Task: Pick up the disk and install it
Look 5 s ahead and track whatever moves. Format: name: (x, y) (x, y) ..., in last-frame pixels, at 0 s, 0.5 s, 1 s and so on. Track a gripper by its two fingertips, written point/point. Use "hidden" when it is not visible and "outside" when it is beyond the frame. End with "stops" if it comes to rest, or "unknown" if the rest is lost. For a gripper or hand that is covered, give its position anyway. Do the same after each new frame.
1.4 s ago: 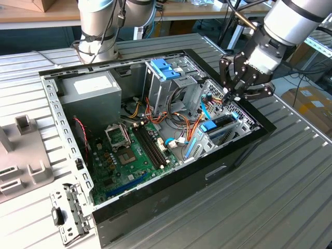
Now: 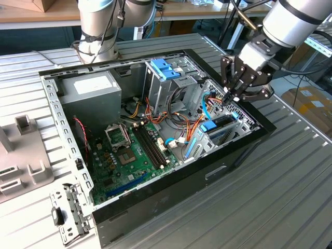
gripper: (226, 99)/(228, 101) (226, 99)/(228, 101) (227, 99)/(229, 101) (227, 100)/(229, 102) (229, 102)/(230, 104) (229, 102)/(231, 105) (227, 103)/(229, 105) (227, 104)/(228, 106) (230, 108)/(231, 110) (229, 110)/(230, 112) (228, 110)/(230, 113)

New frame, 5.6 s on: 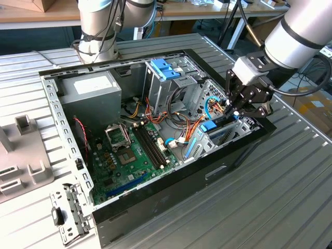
gripper: (228, 111)/(230, 114) (228, 112)/(230, 114) (228, 111)/(230, 113) (228, 111)/(230, 113) (228, 111)/(229, 114) (227, 112)/(229, 114) (227, 112)/(229, 114) (227, 111)/(229, 115) (225, 109)/(231, 118) (226, 107)/(233, 115) (228, 104)/(234, 113)

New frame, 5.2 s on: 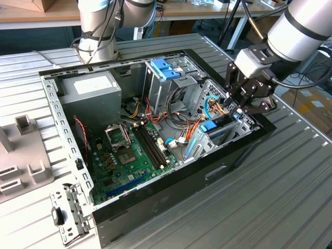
gripper: (227, 104)/(234, 112) (228, 107)/(230, 109) (228, 109)/(228, 110) (227, 111)/(227, 111) (227, 112)/(227, 112) (228, 109)/(229, 110) (231, 107)/(231, 107) (236, 105)/(236, 105) (240, 103)/(240, 103) (245, 100)/(245, 101) (250, 99)/(250, 99)

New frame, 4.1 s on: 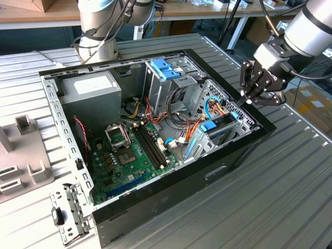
gripper: (241, 102)/(241, 102) (246, 100)/(246, 100) (250, 98)/(250, 98) (253, 97)/(253, 97) (256, 94)/(256, 94) (255, 94)/(255, 94) (251, 95)/(251, 95) (249, 96)/(249, 96) (246, 97)/(246, 97) (238, 98)/(238, 99) (235, 95)/(240, 102)

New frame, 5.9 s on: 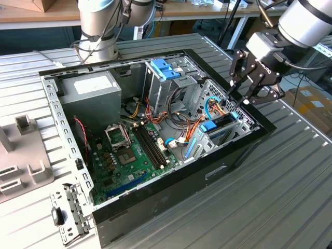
gripper: (231, 93)/(239, 104) (226, 95)/(234, 105) (223, 96)/(231, 107) (222, 97)/(230, 108) (224, 100)/(229, 106) (225, 102)/(227, 104) (226, 103)/(227, 105) (227, 107)/(229, 109) (227, 109)/(229, 112) (226, 111)/(227, 113) (225, 112)/(227, 114)

